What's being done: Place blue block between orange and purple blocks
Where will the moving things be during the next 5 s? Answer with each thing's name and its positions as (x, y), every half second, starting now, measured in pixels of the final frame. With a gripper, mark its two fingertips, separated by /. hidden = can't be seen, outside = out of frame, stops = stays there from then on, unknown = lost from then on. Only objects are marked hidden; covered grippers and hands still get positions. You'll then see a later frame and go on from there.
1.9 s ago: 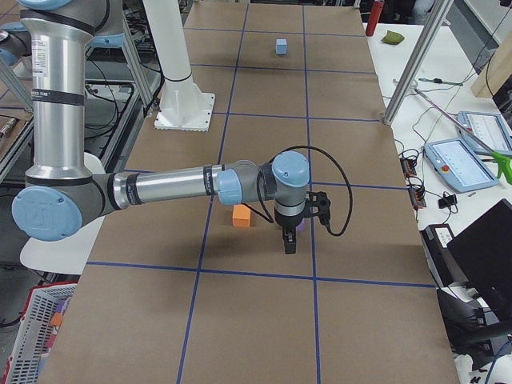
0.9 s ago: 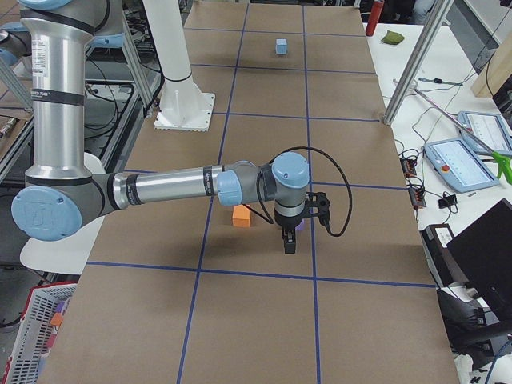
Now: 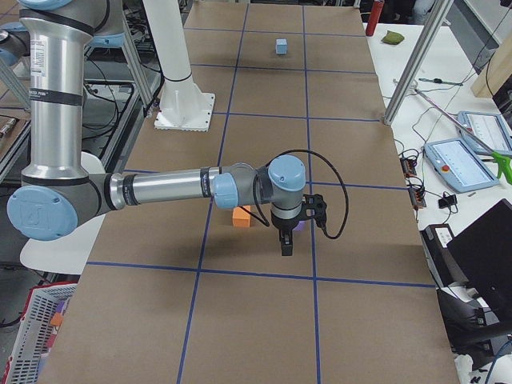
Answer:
light blue block: (282, 46) (282, 46) (282, 46) (282, 46) (282, 46) (282, 47) (285, 48) (289, 49) (287, 62) (281, 87) (278, 108)
robot's left gripper: outside/(271, 1) (274, 1)/(272, 9) (276, 20)/(277, 27) (276, 35)/(277, 43) (275, 39)/(277, 47) (273, 42)/(274, 51) (272, 44)/(273, 53) (276, 48)/(277, 53) (278, 60)/(279, 65) (273, 90)/(273, 96) (270, 110)/(269, 117)
robot's right gripper: (283, 226)/(286, 252) (283, 226)/(286, 252) (281, 223)/(284, 249) (279, 218)/(284, 244) (279, 217)/(283, 242) (279, 216)/(283, 241) (278, 215)/(283, 241) (278, 215)/(283, 240) (279, 213)/(284, 239) (280, 211)/(285, 236) (281, 208)/(286, 233)

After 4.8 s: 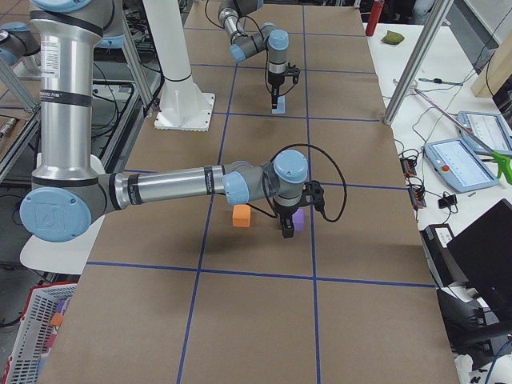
light blue block: (278, 105) (278, 115) (277, 123) stops
robot's left gripper: (271, 104)/(270, 111) (270, 118)/(269, 126) (269, 120)/(268, 130) (271, 115)/(271, 127) (276, 91)/(277, 101) (275, 61)/(273, 70) stops
robot's right gripper: (281, 209)/(286, 233) (281, 207)/(285, 232) (285, 197)/(289, 221) (296, 163)/(299, 184) (297, 127)/(298, 145) (284, 112)/(285, 127) (277, 111)/(280, 125) (279, 113)/(282, 127) (278, 114)/(283, 128) stops

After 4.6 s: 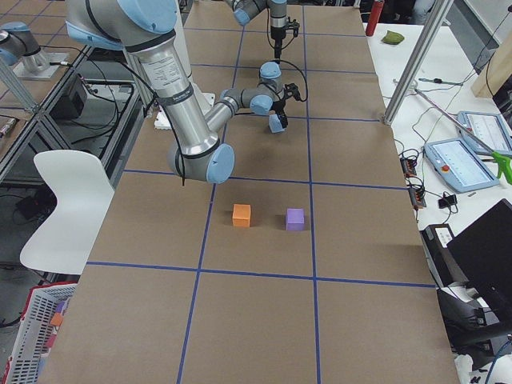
light blue block: (277, 123) (277, 123) (278, 123) (282, 135) (288, 155) (281, 179) (270, 203) (270, 207) (269, 211) (269, 214) (269, 215)
robot's right gripper: (277, 115)/(284, 127) (276, 117)/(282, 128) (277, 120)/(281, 128) (284, 121)/(286, 131) (294, 147)/(292, 159) (284, 180)/(282, 193) (274, 199)/(271, 212) (273, 207)/(270, 219) stops

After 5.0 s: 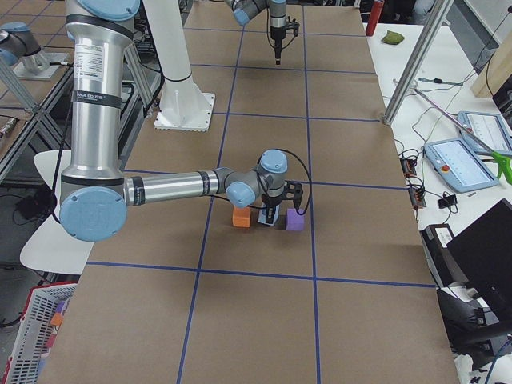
robot's left gripper: (274, 59)/(273, 67) (274, 59)/(273, 67) (274, 59)/(273, 68) (273, 59)/(273, 68) (274, 59)/(273, 67) (274, 58)/(273, 66) (276, 44)/(274, 53) (284, 20)/(281, 27) (291, 6)/(286, 12) (291, 6)/(287, 11) outside/(288, 5)
robot's right gripper: (272, 209)/(270, 222) (272, 210)/(270, 223) (272, 211)/(271, 224) (272, 210)/(270, 225) (273, 205)/(271, 224) (274, 197)/(272, 217) (283, 200)/(282, 223) (290, 204)/(291, 229) (294, 203)/(295, 227) (294, 203)/(295, 228) (292, 211)/(294, 236)

